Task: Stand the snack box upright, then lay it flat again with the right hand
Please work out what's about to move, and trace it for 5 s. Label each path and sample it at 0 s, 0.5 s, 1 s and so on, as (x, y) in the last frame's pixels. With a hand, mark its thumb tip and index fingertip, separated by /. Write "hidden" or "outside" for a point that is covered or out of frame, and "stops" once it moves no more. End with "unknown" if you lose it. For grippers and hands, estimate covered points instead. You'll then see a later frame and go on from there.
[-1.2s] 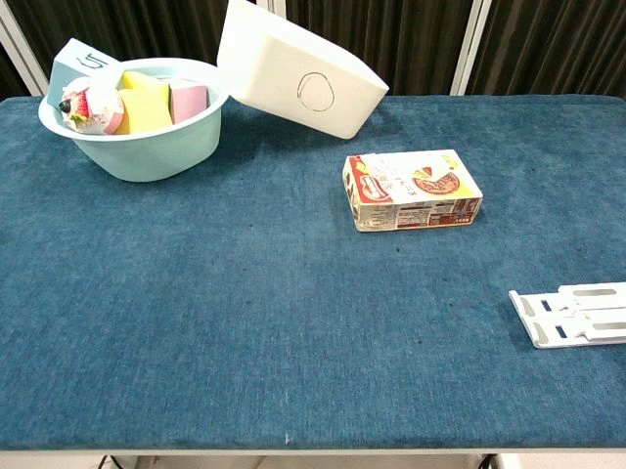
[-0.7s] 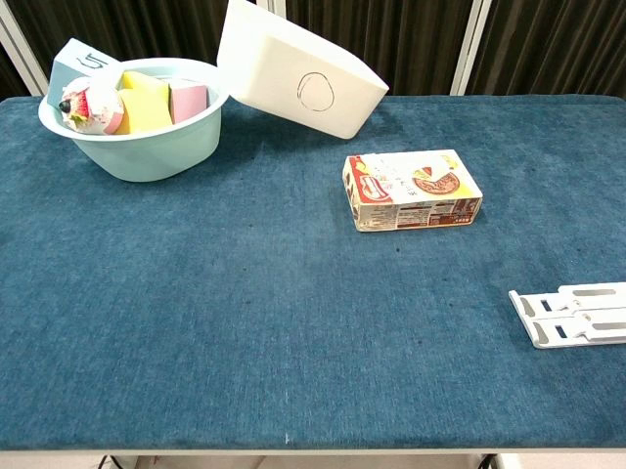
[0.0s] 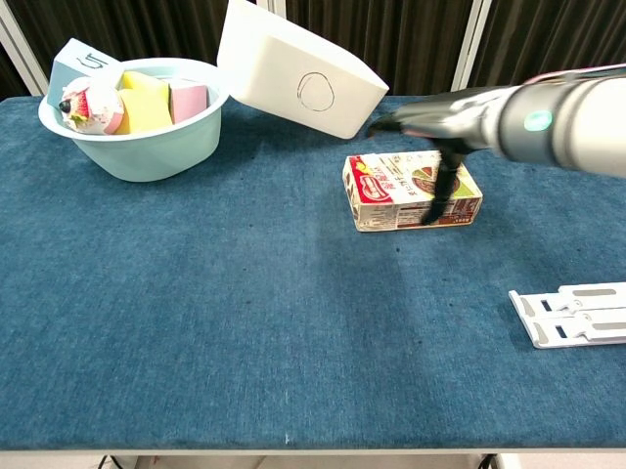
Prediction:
snack box: (412, 191) (412, 191) (417, 172) (424, 154) (430, 143) (425, 165) (436, 166) (434, 166) (434, 166) (430, 162) (411, 133)
right robot hand: (424, 222)/(368, 134) (380, 224)/(345, 149) (380, 197)/(363, 123) (396, 159)/(397, 89) (420, 127)/(436, 68) (421, 154)/(422, 84) (464, 152)/(458, 69) (505, 140)/(486, 46) (453, 146)/(435, 60) (421, 146)/(412, 79) (403, 113)/(399, 59)

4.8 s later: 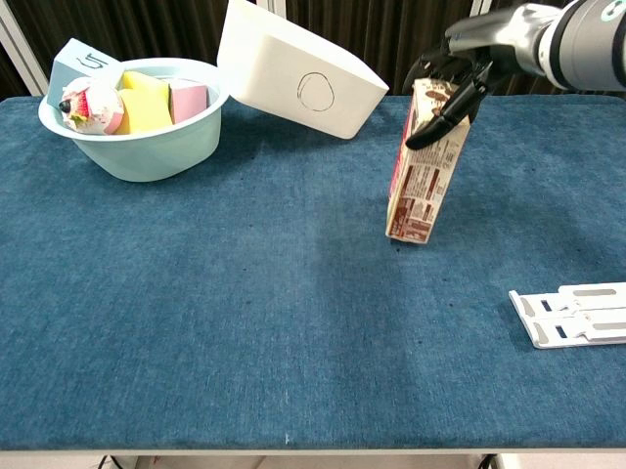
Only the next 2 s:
snack box: (427, 159) (385, 93) (375, 159) (385, 187) (391, 198)
right robot hand: (408, 145)/(405, 91) (396, 66)/(390, 11) (397, 145)/(387, 90) (430, 187)/(415, 121) (463, 210)/(442, 129)

